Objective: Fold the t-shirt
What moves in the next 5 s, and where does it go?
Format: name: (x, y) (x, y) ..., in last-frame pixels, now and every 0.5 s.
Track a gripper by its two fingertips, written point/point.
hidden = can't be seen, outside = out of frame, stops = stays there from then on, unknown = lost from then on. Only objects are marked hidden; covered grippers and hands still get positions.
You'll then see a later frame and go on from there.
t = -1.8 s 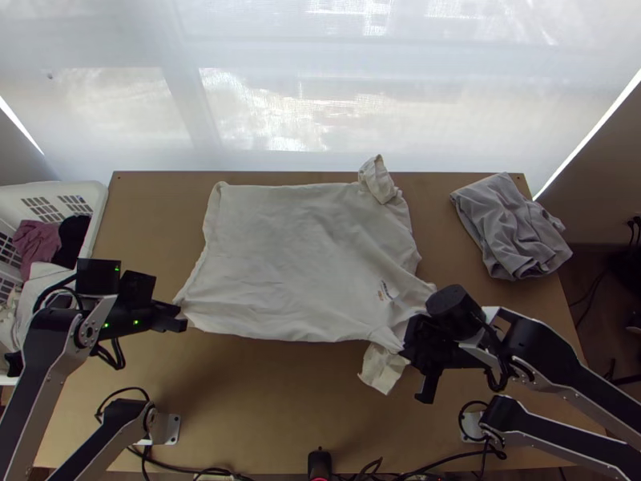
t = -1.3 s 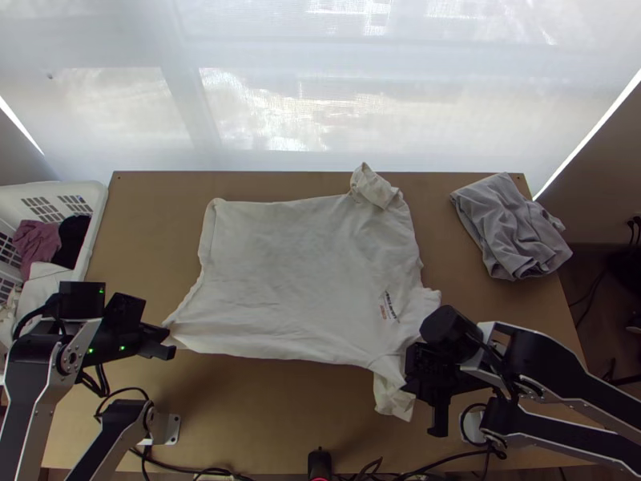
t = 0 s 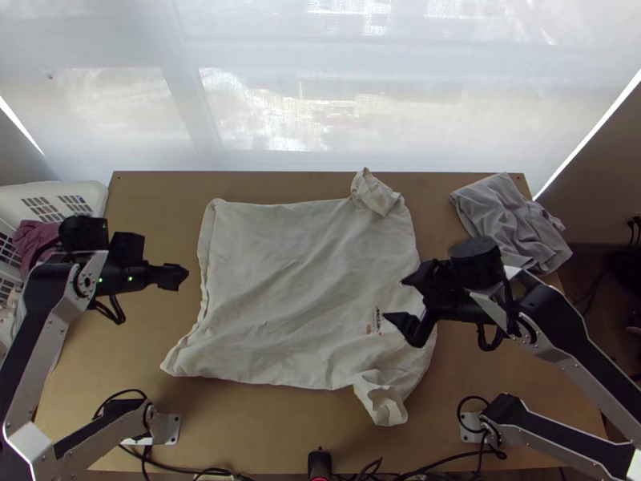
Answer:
robot's left gripper: (161, 271)/(191, 275) (182, 214)/(210, 215) (204, 201)/(229, 203) (216, 202)/(227, 203) (220, 203)/(221, 203) (221, 202)/(222, 202) (221, 202)/(221, 202) (220, 203)/(220, 203) (212, 197)/(212, 197) (205, 189)/(206, 189) (213, 186)/(213, 186)
robot's right gripper: (379, 318)/(400, 281) (375, 263)/(403, 235) (374, 257)/(402, 231) (375, 257)/(403, 232) (377, 251)/(406, 226) (373, 206)/(400, 188) (357, 196)/(379, 181) (363, 191)/(365, 189) (375, 166)/(375, 166) (389, 149)/(389, 149) (387, 158)/(387, 158)

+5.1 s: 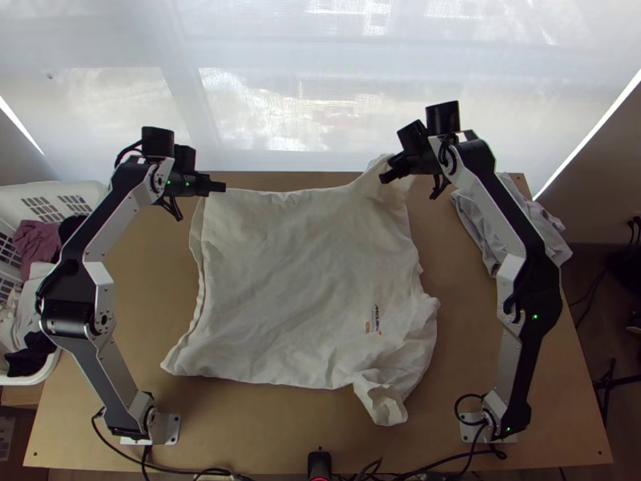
white printed t-shirt: (311, 289) (311, 292) (311, 297) (311, 303) (311, 310) (312, 314) stops
robot's left gripper: (214, 186)/(214, 186) (212, 194)/(212, 194) (210, 210)/(210, 210) (207, 217)/(207, 217) (205, 228)/(206, 228) (206, 243)/(206, 243) (208, 266)/(208, 266) (207, 272)/(207, 272) (208, 283)/(209, 283) (184, 303)/(214, 311) (161, 337)/(192, 346)
robot's right gripper: (386, 160)/(386, 160) (386, 177)/(386, 177) (393, 199)/(393, 199) (395, 219)/(395, 219) (395, 249)/(395, 249) (397, 276)/(397, 276) (399, 296)/(399, 296) (403, 304)/(403, 304) (397, 318)/(407, 307) (392, 326)/(416, 297) (395, 324)/(421, 295)

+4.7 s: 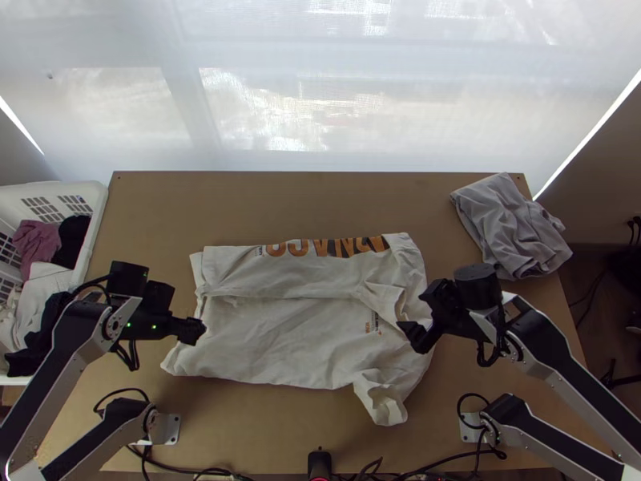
robot's left gripper: (176, 324)/(206, 332) (156, 348)/(187, 356) (160, 361)/(186, 371) (178, 365)/(178, 365) (179, 362)/(179, 362) (179, 359)/(179, 359) (179, 356)/(179, 356) (178, 356)/(178, 356) (178, 355)/(178, 355) (177, 349)/(177, 349) (175, 340)/(175, 340)
robot's right gripper: (393, 325)/(418, 296) (397, 324)/(423, 295) (400, 326)/(426, 297) (401, 329)/(427, 299) (410, 381)/(428, 343) (399, 402)/(408, 361) (379, 393)/(386, 354) (371, 393)/(374, 365) (368, 386)/(368, 379) (372, 374)/(372, 373) (382, 354)/(382, 354)

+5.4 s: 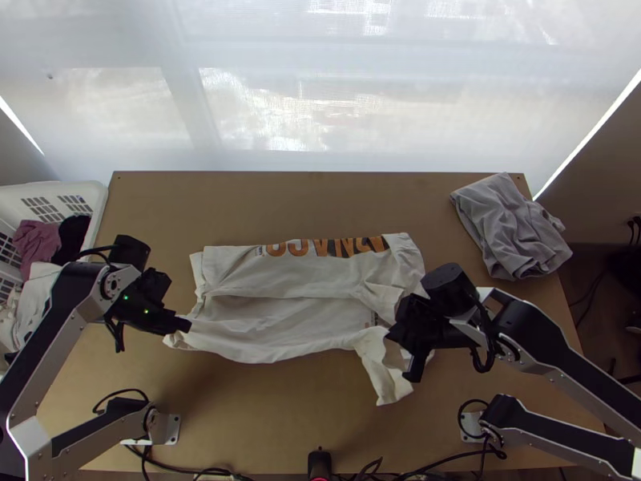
white printed t-shirt: (314, 305) (314, 296) (311, 290) (310, 285) (310, 278) (311, 273) stops
robot's left gripper: (175, 332)/(175, 332) (175, 304)/(175, 304) (178, 279)/(178, 279) (182, 259)/(182, 259) (185, 245)/(185, 245) (191, 237)/(191, 237) (195, 239)/(195, 239) (199, 245)/(199, 245) (195, 244)/(210, 247) (172, 239)/(201, 243) (172, 261)/(202, 265)
robot's right gripper: (383, 336)/(383, 336) (386, 310)/(386, 310) (388, 274)/(388, 274) (389, 244)/(389, 244) (385, 220)/(385, 220) (381, 208)/(381, 208) (379, 207)/(379, 207) (377, 214)/(377, 214) (374, 215)/(383, 208) (365, 193)/(388, 175) (348, 240)/(369, 214)

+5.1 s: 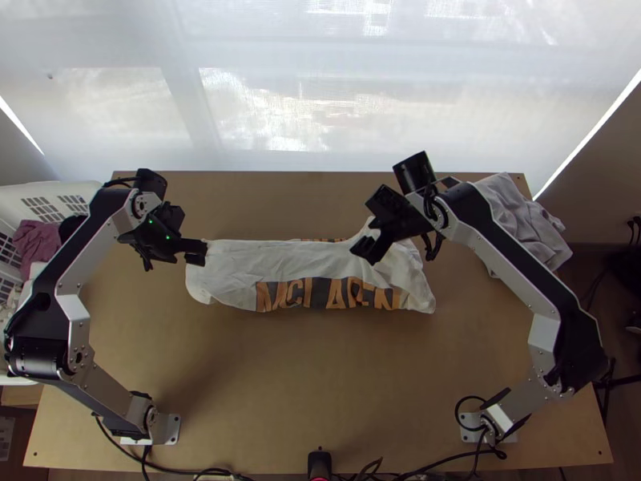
white printed t-shirt: (312, 273) (312, 273) (315, 273) (317, 272) (320, 266) (329, 260) (340, 258) (356, 257) (369, 262) (373, 267) (374, 270)
robot's left gripper: (176, 263)/(205, 266) (187, 265)/(216, 267) (195, 267)/(222, 270) (215, 269)/(217, 270) (231, 235)/(233, 235) (266, 228)/(268, 228) (288, 221)/(289, 222) (321, 214)/(323, 215) (361, 227)/(362, 228) (387, 241)/(388, 242) (400, 259)/(402, 260)
robot's right gripper: (346, 253)/(367, 226) (342, 281)/(360, 256) (342, 288)/(360, 264) (342, 287)/(360, 264) (343, 291)/(362, 269) (345, 287)/(364, 265) (355, 253)/(378, 228) (394, 219)/(425, 195) (414, 221)/(447, 198) (419, 228)/(453, 204) (419, 233)/(453, 209)

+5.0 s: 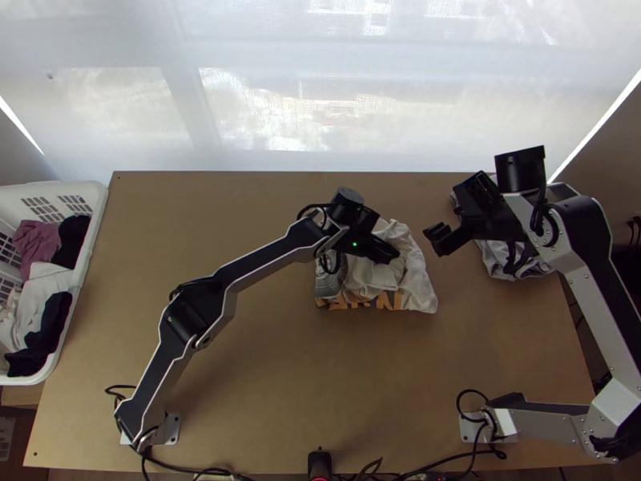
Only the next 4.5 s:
robot's left gripper: (400, 259)/(402, 260) (372, 230)/(393, 243) (254, 205)/(278, 214) (208, 218)/(233, 223) (200, 221)/(225, 225) (190, 230)/(215, 233) (182, 246)/(208, 248) (179, 253)/(206, 256) (174, 256)/(201, 259) (166, 264)/(194, 267)
robot's right gripper: (419, 233)/(453, 209) (415, 243)/(448, 218) (362, 255)/(387, 226) (370, 279)/(391, 253) (412, 288)/(436, 266) (382, 257)/(407, 232) (352, 288)/(374, 264) (352, 290)/(374, 269) (370, 292)/(391, 260) (394, 326)/(407, 290)

